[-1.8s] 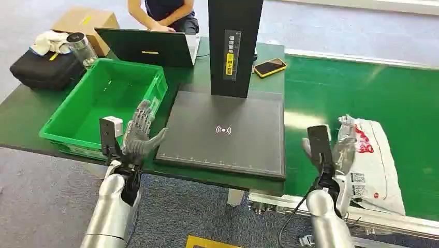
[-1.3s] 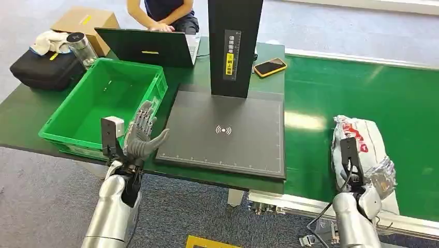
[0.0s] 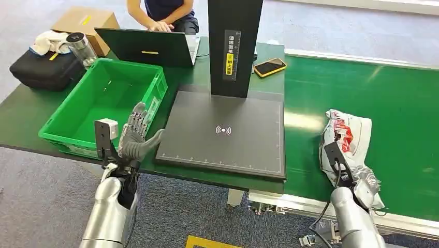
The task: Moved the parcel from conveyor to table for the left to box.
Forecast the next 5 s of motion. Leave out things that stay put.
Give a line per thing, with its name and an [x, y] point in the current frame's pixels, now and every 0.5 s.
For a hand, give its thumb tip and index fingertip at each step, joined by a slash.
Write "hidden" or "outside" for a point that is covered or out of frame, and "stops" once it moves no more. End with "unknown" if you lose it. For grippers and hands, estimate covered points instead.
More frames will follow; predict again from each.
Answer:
white plastic parcel with red print: [350, 156] [359, 134] [394, 103] [335, 110] [277, 117] [240, 124] [237, 129] stops
left robot hand: [163, 129]/[143, 103] [161, 131]/[139, 104] [160, 128]/[137, 101] [161, 127]/[140, 99] [163, 126]/[142, 98] [164, 125]/[144, 97] [165, 126]/[146, 99] [167, 129]/[150, 101] [193, 125]/[178, 86] [226, 119]/[216, 75] [228, 124]/[229, 90]
right robot hand: [344, 172]/[359, 169] [350, 158]/[366, 153] [371, 149]/[394, 140] [329, 145]/[342, 133] [288, 140]/[290, 125] [263, 141]/[262, 114] [269, 146]/[275, 102] [293, 142]/[306, 115] [288, 156]/[313, 127] [273, 161]/[301, 128] [271, 162]/[299, 129]

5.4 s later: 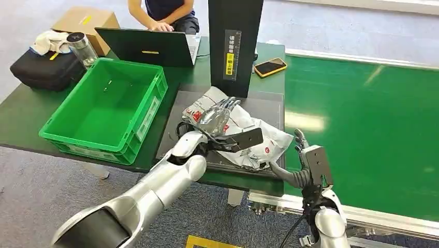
white plastic parcel with red print: [236, 131] [236, 130] [236, 129] [236, 129] [235, 130] [234, 132] [231, 134] [223, 137] [210, 106] [178, 62] [142, 50]
left robot hand: [230, 128]/[239, 101] [238, 144]/[243, 121] [237, 146]/[242, 122] [233, 140]/[238, 113] [229, 149]/[233, 126] [224, 150]/[229, 132] [219, 150]/[225, 133] [214, 148]/[220, 132] [201, 125]/[205, 109] [175, 91]/[176, 74] [148, 75]/[145, 58]
right robot hand: [270, 162]/[297, 129] [272, 161]/[299, 129] [274, 162]/[300, 130] [274, 163]/[301, 132] [274, 163]/[301, 132] [274, 164]/[301, 133] [274, 166]/[302, 134] [273, 166]/[302, 134] [274, 165]/[303, 134] [278, 165]/[307, 134] [282, 168]/[312, 137]

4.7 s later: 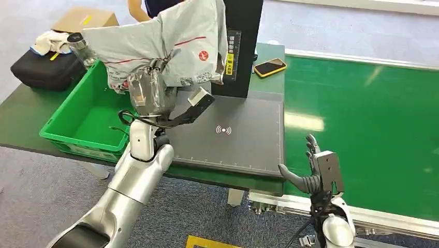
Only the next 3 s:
white plastic parcel with red print: [162, 47] [129, 52] [94, 93] [78, 100] [79, 106] [80, 113] [82, 119]
second white plastic parcel: hidden hidden hidden [438, 142] [436, 147] [434, 151] [433, 156]
left robot hand: [163, 77]/[163, 60] [138, 74]/[133, 56] [114, 96]/[107, 82] [86, 97]/[77, 81] [112, 96]/[99, 77] [138, 95]/[121, 73] [163, 93]/[143, 68]
right robot hand: [280, 165]/[309, 135] [284, 170]/[314, 139] [289, 175]/[321, 144] [289, 174]/[321, 144] [290, 169]/[322, 137] [290, 164]/[323, 131] [290, 159]/[324, 125]

